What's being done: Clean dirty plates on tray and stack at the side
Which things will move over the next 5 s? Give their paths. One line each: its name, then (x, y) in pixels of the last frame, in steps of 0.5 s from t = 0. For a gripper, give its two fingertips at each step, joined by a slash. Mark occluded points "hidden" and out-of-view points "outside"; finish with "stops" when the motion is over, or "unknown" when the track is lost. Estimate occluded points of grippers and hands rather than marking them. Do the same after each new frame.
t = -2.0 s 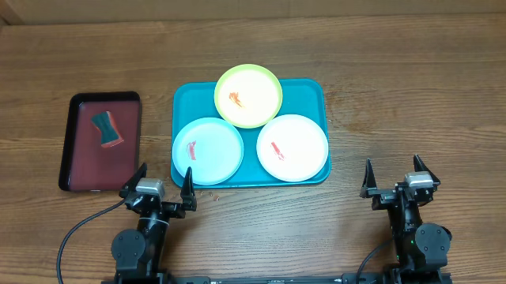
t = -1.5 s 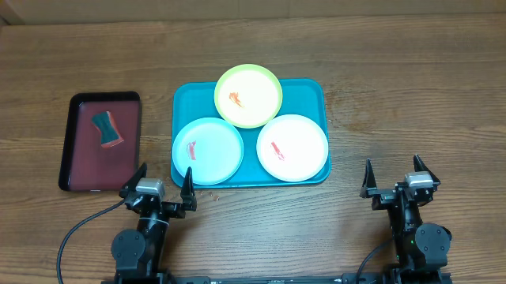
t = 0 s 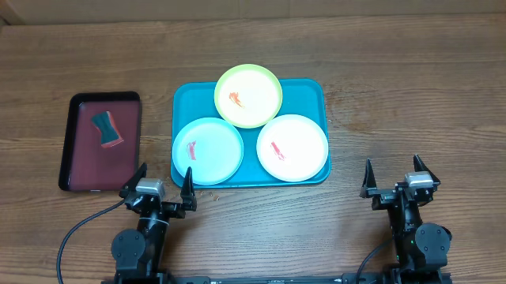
robot's left gripper: (147, 165)/(188, 169) (147, 165)/(188, 169) (147, 165)/(188, 169) (147, 165)/(188, 169) (147, 165)/(188, 169) (147, 165)/(188, 169) (175, 167)/(208, 177) (182, 173)/(217, 197) (134, 182)/(185, 194) (139, 167)/(185, 168) (115, 157)/(163, 145)

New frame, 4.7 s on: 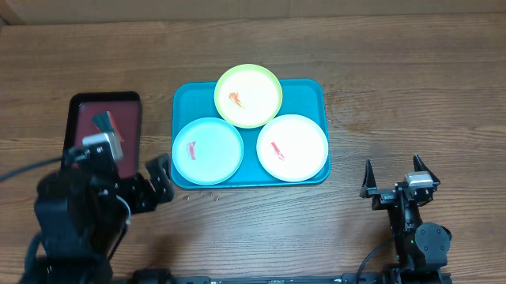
robot's left gripper: (121, 167)/(168, 158) (101, 163)/(149, 145) (95, 156)/(140, 132) (80, 124)/(121, 100) (66, 117)/(103, 97) (78, 121)/(105, 107) (88, 131)/(112, 117) (98, 129)/(114, 120) (87, 144)/(117, 127) (109, 144)/(112, 143) (87, 139)/(118, 121)

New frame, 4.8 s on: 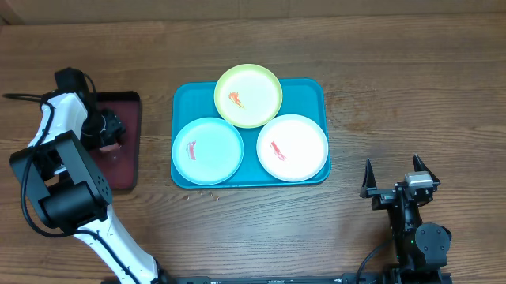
robot's left gripper: (94, 146)/(120, 130) (100, 127)/(101, 126) (96, 149)/(121, 135) (95, 152)/(124, 137) (104, 136)/(105, 136) (86, 133)/(105, 123) (90, 146)/(121, 129) (106, 145)/(117, 139) (86, 139)/(115, 123) (91, 142)/(112, 130) (109, 147)/(114, 144)

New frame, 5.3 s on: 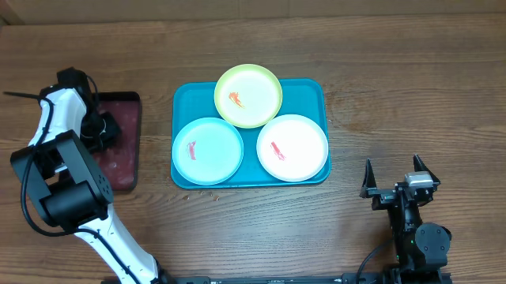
green and red sponge: (103, 137) (101, 134) (101, 131) (101, 125) (101, 120) (100, 109) (96, 105) (99, 122) (124, 140) (166, 145) (207, 151)
robot's left gripper: (107, 147)/(107, 147) (84, 144)/(117, 126) (92, 137)/(111, 127) (99, 139)/(107, 134) (99, 137)/(99, 137) (97, 87)/(98, 87) (109, 139)/(109, 139) (93, 105)/(93, 105) (87, 109)/(87, 108) (186, 123)/(186, 123) (221, 148)/(223, 147)

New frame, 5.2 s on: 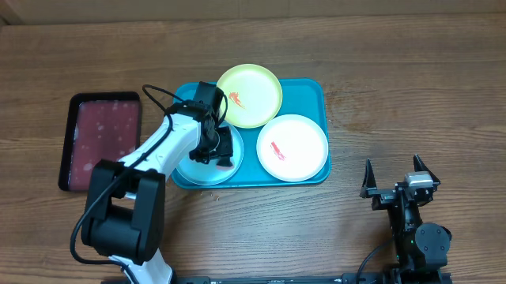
robot's left gripper: (212, 155)/(227, 152) (186, 120)/(214, 112) (175, 137)/(215, 127) (176, 146)/(216, 136) (177, 146)/(217, 136) (177, 147)/(217, 137) (182, 144)/(212, 137) (175, 148)/(214, 138) (164, 148)/(199, 138) (174, 139)/(199, 133) (195, 147)/(215, 141)
robot's right gripper: (368, 160)/(413, 156) (368, 160)/(413, 156) (368, 160)/(413, 156) (332, 198)/(369, 161) (395, 168)/(464, 136) (333, 103)/(365, 81) (272, 91)/(286, 89) (239, 126)/(253, 125) (235, 141)/(248, 140) (244, 150)/(249, 150) (245, 153)/(247, 152)

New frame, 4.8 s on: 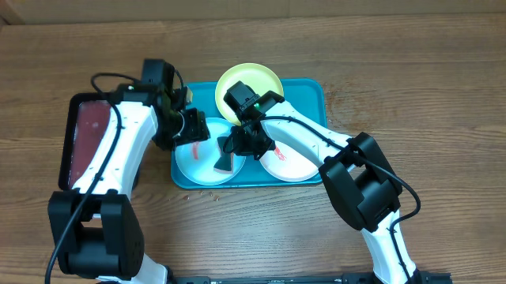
green and red sponge: (225, 155) (222, 155) (219, 155) (216, 153) (216, 148) (215, 142) (183, 150) (190, 137) (186, 146) (183, 155) (213, 140)
robot's left gripper: (187, 141)/(209, 136) (212, 147)/(231, 144) (215, 155)/(230, 153) (205, 151)/(206, 151) (196, 137)/(197, 137) (213, 141)/(213, 141) (175, 149)/(175, 149) (191, 135)/(191, 135) (207, 162)/(207, 162) (175, 155)/(176, 154) (219, 139)/(219, 139)

